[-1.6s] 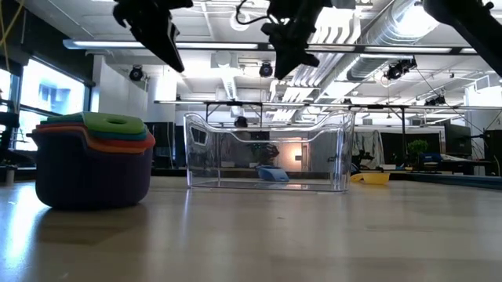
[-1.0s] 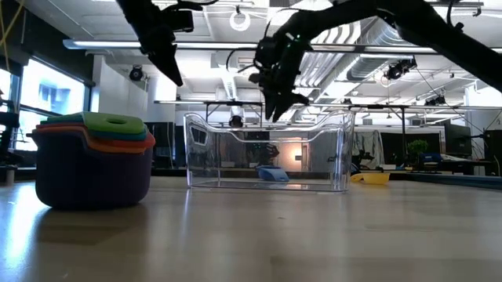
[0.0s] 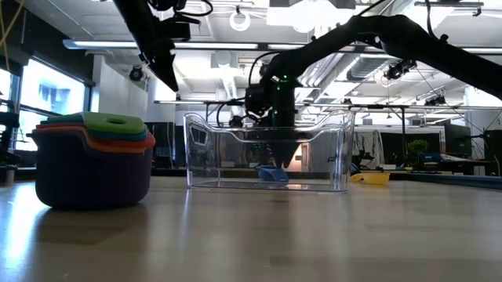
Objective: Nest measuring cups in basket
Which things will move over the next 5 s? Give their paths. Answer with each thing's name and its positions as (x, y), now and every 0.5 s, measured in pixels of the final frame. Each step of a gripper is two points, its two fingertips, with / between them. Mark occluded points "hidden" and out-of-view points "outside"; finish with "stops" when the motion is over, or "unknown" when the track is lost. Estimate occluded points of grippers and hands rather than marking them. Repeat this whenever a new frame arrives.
blue measuring cup: (272, 174) (271, 168) (270, 162) (261, 143) (240, 94) (198, 62) (142, 43) (96, 35) (98, 69) (100, 100) (96, 121)
robot's left gripper: (176, 90)/(176, 91) (173, 92)/(174, 93) (169, 94)/(170, 94) (150, 100)/(150, 101) (143, 102)/(143, 102) (118, 100)/(117, 99) (117, 89)/(116, 88) stops
robot's right gripper: (278, 168)/(284, 168) (272, 170)/(278, 171) (278, 169)/(278, 169) (263, 131)/(263, 131) (258, 91)/(258, 91) (212, 42)/(212, 42) outside (122, 59)/(122, 59) (128, 88)/(128, 88) (132, 103)/(133, 103) (130, 100)/(137, 108)

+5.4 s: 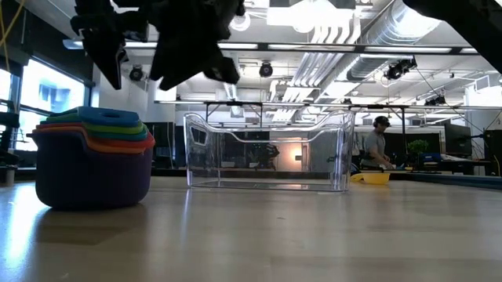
yellow measuring cup: (373, 178) (373, 178) (373, 178) (373, 178) (373, 178) (373, 178) (373, 178) (373, 178) (375, 177) (380, 176) (366, 155)
robot's left gripper: (118, 89)/(117, 87) (121, 88)/(120, 87) (121, 88)/(120, 87) (121, 88)/(120, 87) (131, 87)/(130, 85) (140, 87)/(140, 86) (144, 87)/(145, 86) stops
robot's right gripper: (153, 79)/(160, 87) (231, 85)/(235, 88) (271, 91)/(274, 92) (300, 105)/(304, 106) (331, 128)/(334, 128) (358, 132)/(362, 132) (356, 144)/(362, 144) (363, 165)/(372, 164) (367, 179)/(376, 178) (371, 184)/(373, 183) (359, 160)/(359, 160)

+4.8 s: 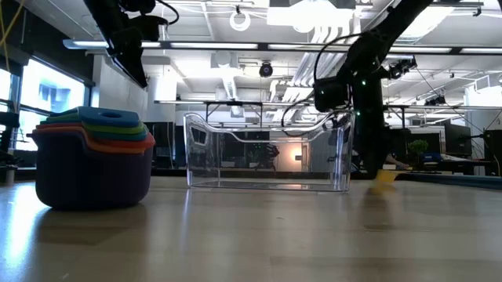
yellow measuring cup: (383, 175) (341, 124) (300, 72) (290, 40) (297, 52) (308, 117) (309, 157) (320, 173) (326, 179) (333, 188) (341, 198)
robot's left gripper: (144, 87)/(145, 86) (144, 87)/(145, 86) (143, 87)/(144, 86) (130, 88)/(130, 86) (126, 87)/(127, 84) stops
robot's right gripper: (372, 180)/(372, 180) (337, 124)/(337, 124) (291, 66)/(291, 66) (281, 20)/(281, 20) (300, 20)/(300, 21) (319, 113)/(319, 113) (322, 163)/(322, 163) (340, 182)/(340, 182) (358, 186)/(355, 186) (364, 186)/(361, 187) (379, 185)/(370, 189)

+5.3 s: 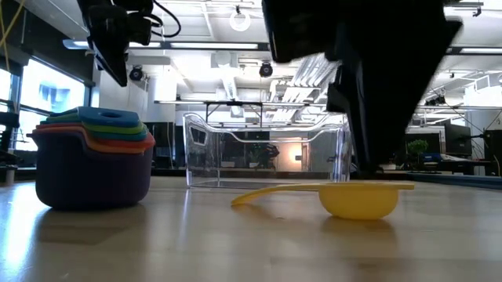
robot's left gripper: (124, 85)/(124, 83) (138, 69)/(137, 65) (168, 4)/outside outside outside outside outside (354, 24)/(353, 5) (370, 83)/(368, 69) (367, 129)/(367, 122) (363, 167)/(362, 165)
robot's right gripper: (378, 171)/(370, 178) (335, 22)/(342, 42) outside/(323, 8) outside outside (323, 0)/(329, 7) (322, 9)/(328, 15) stops

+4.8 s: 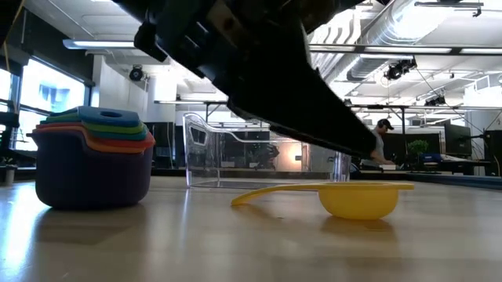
yellow measuring cup: (341, 198) (339, 195) (338, 189) (341, 178) (345, 167) (297, 133) (243, 94) (177, 56) (109, 35) (84, 20) (73, 1)
robot's left gripper: (366, 155)/(365, 151) (351, 187)/(348, 187) (345, 195)/(343, 197) (347, 192)/(347, 192) (372, 150)/(372, 150) (356, 145)/(356, 145) (305, 89)/(305, 89) (229, 45)/(229, 45) (163, 35)/(163, 35) (115, 3)/(115, 3) outside
robot's right gripper: (323, 11)/(328, 16) (323, 11)/(328, 16) (323, 11)/(328, 16) (323, 11)/(328, 16) (323, 11)/(328, 16) (323, 11)/(328, 17) (324, 13)/(330, 18) (328, 16)/(333, 21) (326, 12)/(330, 20) (302, 1)/(309, 14) (247, 24)/(260, 42)

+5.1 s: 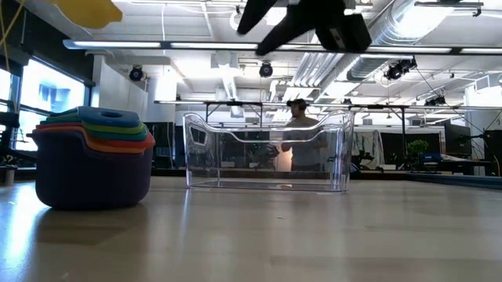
blue measuring cup: (96, 121) (96, 121) (96, 121) (93, 120) (81, 119) (72, 121) stops
yellow measuring cup: (72, 0) (82, 0) (82, 0) (81, 0) (80, 0) (78, 0) (69, 0) (62, 0) (66, 24) (70, 45) (74, 64)
robot's left gripper: outside outside outside outside outside outside outside outside (106, 22)/(106, 22) (137, 70)/(137, 70) (136, 86)/(137, 86)
robot's right gripper: (244, 35)/(258, 52) (185, 85)/(206, 105) (169, 145)/(190, 161) (140, 136)/(162, 157) (120, 131)/(142, 154) (79, 123)/(100, 150) (68, 96)/(87, 123) (127, 41)/(146, 67) outside/(248, 2) (274, 8)/(281, 18) (277, 12)/(284, 21)

